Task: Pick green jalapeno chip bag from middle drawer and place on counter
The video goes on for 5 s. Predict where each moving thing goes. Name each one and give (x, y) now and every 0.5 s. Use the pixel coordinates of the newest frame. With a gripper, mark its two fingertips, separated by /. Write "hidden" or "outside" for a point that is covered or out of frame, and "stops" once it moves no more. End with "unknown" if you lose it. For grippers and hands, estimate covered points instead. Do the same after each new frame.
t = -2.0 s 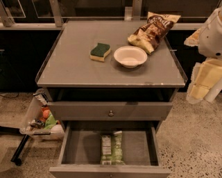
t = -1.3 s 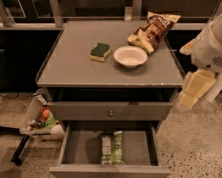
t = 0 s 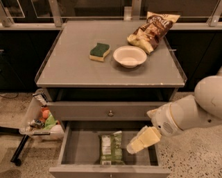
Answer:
robot gripper with yellow fingers: (129, 151)/(147, 113) (126, 155)/(142, 120) (123, 160)/(137, 126) (121, 167)/(133, 132) (119, 169)/(129, 135) (116, 169)/(127, 138) (114, 161)/(125, 131) (113, 155)/(124, 127) (112, 155)/(123, 127) (110, 154)/(122, 127) (109, 154)/(122, 127)

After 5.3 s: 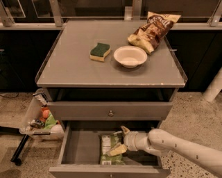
green jalapeno chip bag: (112, 149) (111, 149) (111, 149) (111, 149) (110, 148) (110, 148) (110, 148) (114, 145) (122, 136) (128, 128) (127, 129)
robot gripper with yellow fingers: (108, 154)/(121, 127) (107, 156)/(121, 131) (107, 158)/(120, 135) (107, 159)/(119, 138) (106, 157)/(116, 138) (106, 156)/(114, 139) (106, 156)/(114, 140) (112, 153)/(120, 140) (120, 141)/(127, 129) (126, 130)/(133, 118) (125, 131)/(132, 120)

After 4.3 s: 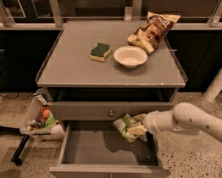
green jalapeno chip bag: (128, 128) (127, 129) (126, 131) (129, 135) (138, 144) (143, 150) (142, 142) (135, 128) (126, 114) (122, 101) (120, 80)
robot gripper with yellow fingers: (127, 130)/(134, 118) (125, 131)/(133, 119) (125, 133)/(133, 122) (129, 138)/(137, 127) (137, 149)/(145, 138) (143, 156)/(151, 146) (142, 151)/(150, 138) (136, 142)/(144, 125) (128, 130)/(135, 110) (125, 114)/(132, 95) (125, 90)/(131, 72)

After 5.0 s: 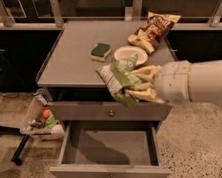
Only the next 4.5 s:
green jalapeno chip bag: (120, 80) (100, 70) (75, 66) (53, 67) (52, 68) (59, 64) (69, 58) (73, 55) (74, 56) (75, 63)
robot gripper with yellow fingers: (125, 90)/(131, 72) (104, 77)/(109, 60) (79, 72)/(84, 56) (57, 71)/(61, 56) (55, 72)/(58, 57) (62, 69)/(64, 54) (72, 62)/(75, 49) (77, 58)/(80, 45) (77, 58)/(80, 46) (76, 65)/(76, 46)

